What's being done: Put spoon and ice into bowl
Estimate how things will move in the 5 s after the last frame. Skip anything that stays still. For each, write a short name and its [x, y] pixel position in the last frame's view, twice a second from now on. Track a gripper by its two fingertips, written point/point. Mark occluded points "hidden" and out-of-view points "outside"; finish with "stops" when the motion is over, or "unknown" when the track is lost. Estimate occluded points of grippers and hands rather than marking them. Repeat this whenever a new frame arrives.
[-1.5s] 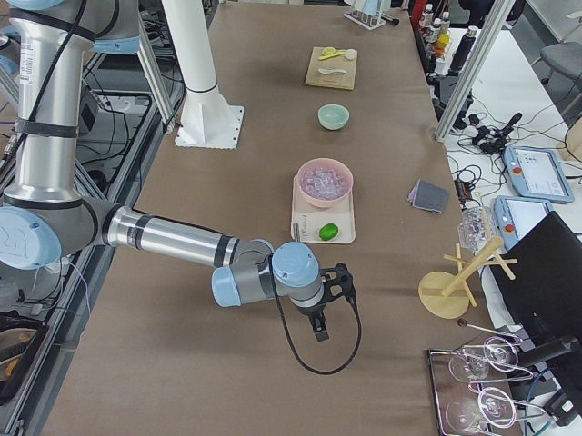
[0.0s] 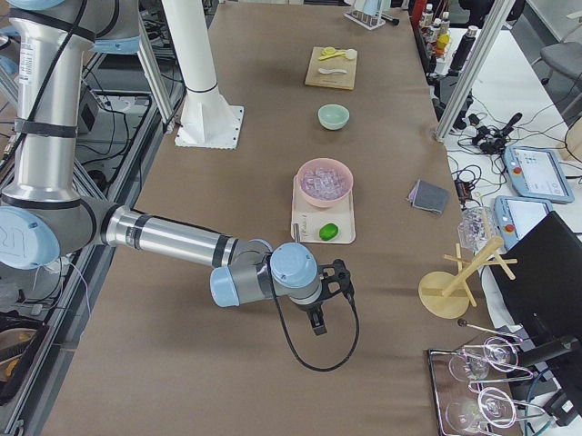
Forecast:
clear ice cube: [335, 179] [335, 179] [335, 179] [335, 179] [335, 179] [335, 179] [335, 179] [335, 179] [335, 178] [335, 178] [336, 144]
left gripper: [317, 334]/[326, 332] [317, 315]/[325, 313] [317, 295]/[325, 293] [323, 231]/[331, 228] [330, 181]/[337, 178] [333, 180]/[340, 178] [336, 180]/[342, 177] [335, 179]/[342, 177] [334, 179]/[341, 177] [332, 178]/[339, 176] [333, 145]/[340, 142]
right gripper: outside outside outside outside outside outside [337, 45]/[337, 43] [338, 49]/[338, 46] [338, 54]/[338, 51] [339, 58]/[339, 55] [340, 65]/[340, 62]

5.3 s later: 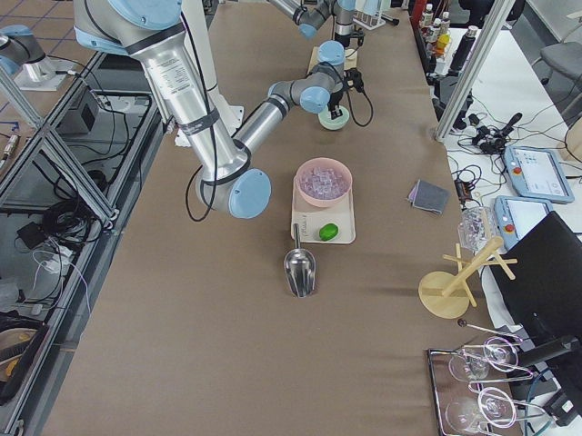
left gripper: [334, 118]/[341, 115] [330, 116]/[336, 114] [327, 113]/[332, 112] [328, 120]/[332, 119] [332, 138]/[338, 136] [335, 157]/[342, 155] [337, 183]/[344, 182] [339, 209]/[346, 208] [335, 247]/[343, 246] [330, 285]/[339, 284] [325, 306]/[334, 305]
right gripper: [340, 70]/[340, 66] [340, 71]/[340, 68] [340, 73]/[340, 70] [341, 79]/[341, 76] [344, 90]/[344, 87] [346, 95]/[346, 92] [346, 82]/[346, 79] [345, 69]/[345, 66] [341, 43]/[341, 40] [333, 23]/[333, 21] [329, 17]/[329, 15]

